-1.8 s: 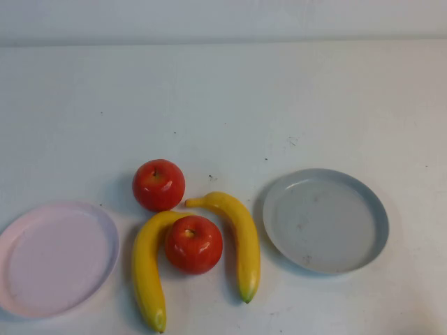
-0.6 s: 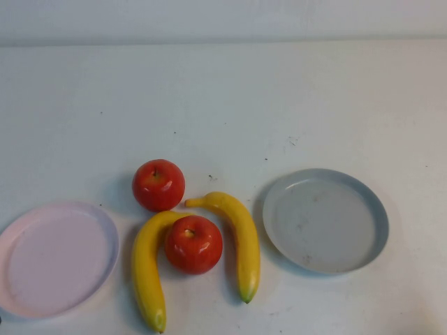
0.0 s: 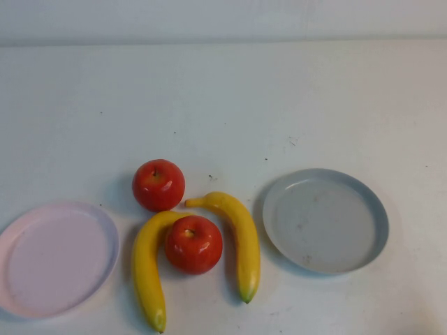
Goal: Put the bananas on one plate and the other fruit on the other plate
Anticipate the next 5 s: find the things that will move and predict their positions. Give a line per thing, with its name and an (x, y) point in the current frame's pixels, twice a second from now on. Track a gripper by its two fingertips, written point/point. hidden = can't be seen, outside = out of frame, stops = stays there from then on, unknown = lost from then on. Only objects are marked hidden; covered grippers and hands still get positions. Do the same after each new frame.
red apple: (193, 244) (193, 244) (193, 244) (193, 244) (193, 244) (194, 245) (196, 246) (188, 259) (98, 239) (63, 234) (63, 235)
robot's left gripper: outside (22, 289)/(23, 289) (66, 249)/(66, 249) (173, 235)/(173, 235) (176, 229)/(203, 253) (182, 210)/(215, 242) (185, 224)/(217, 255) (178, 236)/(209, 261) (79, 208)/(119, 230) (45, 218)/(84, 233) (35, 197)/(84, 210)

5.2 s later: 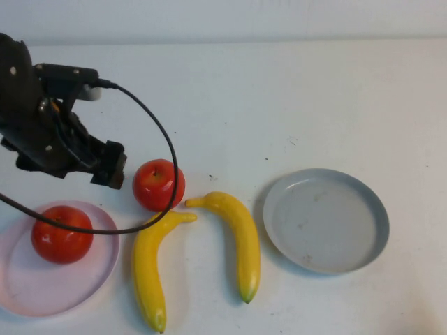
red apple: (62, 234) (62, 234) (62, 234) (61, 236) (61, 236) (61, 236) (61, 236) (64, 232) (76, 218) stops
red apple: (159, 185) (159, 184) (159, 182) (159, 181) (150, 174) (117, 175) (67, 232) (28, 302) (37, 275) (31, 269) (28, 269)
robot's left gripper: (69, 173)/(116, 183) (140, 153)/(177, 173) (139, 153)/(172, 178) (144, 163)/(177, 186) (138, 162)/(168, 181) (103, 139)/(142, 158) (28, 228)/(76, 247) outside/(41, 298) (12, 263)/(58, 272) outside/(47, 256) outside/(44, 240)

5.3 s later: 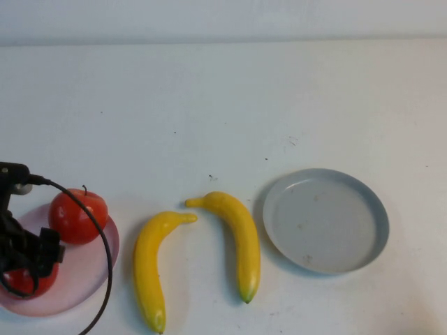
robot's left gripper: outside/(48, 253) outside/(34, 243) outside outside outside outside outside stops

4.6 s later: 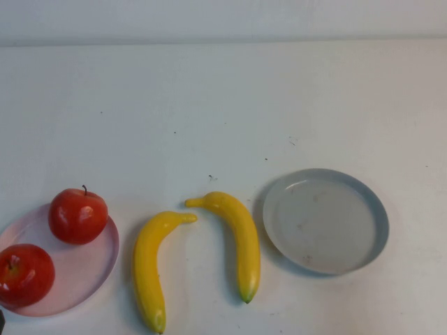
yellow banana: (240, 236) (240, 236) (240, 236) (240, 235) (240, 229) (233, 200) (247, 190) (293, 208) (339, 227) (352, 228) (351, 229)
robot's right gripper: outside outside (305, 245)/(305, 245) (230, 214)/(254, 202) (227, 211)/(249, 197) (225, 213)/(239, 201) (245, 145)/(264, 134) (338, 193)/(360, 188) (335, 215)/(356, 209) (308, 171)/(338, 166) (186, 246)/(217, 235)

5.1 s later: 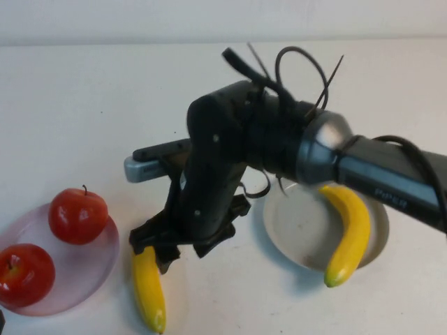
yellow banana: (152, 262) (152, 262) (159, 251) (182, 197) (293, 170) (298, 195) (300, 205) stops
robot's right gripper: (166, 262)/(197, 251) (131, 287)/(165, 276) (150, 286)/(172, 277) (162, 200)/(184, 193) (284, 199)/(306, 196) (291, 218)/(314, 215) (281, 204)/(307, 202) (326, 161)/(327, 161) (386, 197)/(386, 197) outside outside

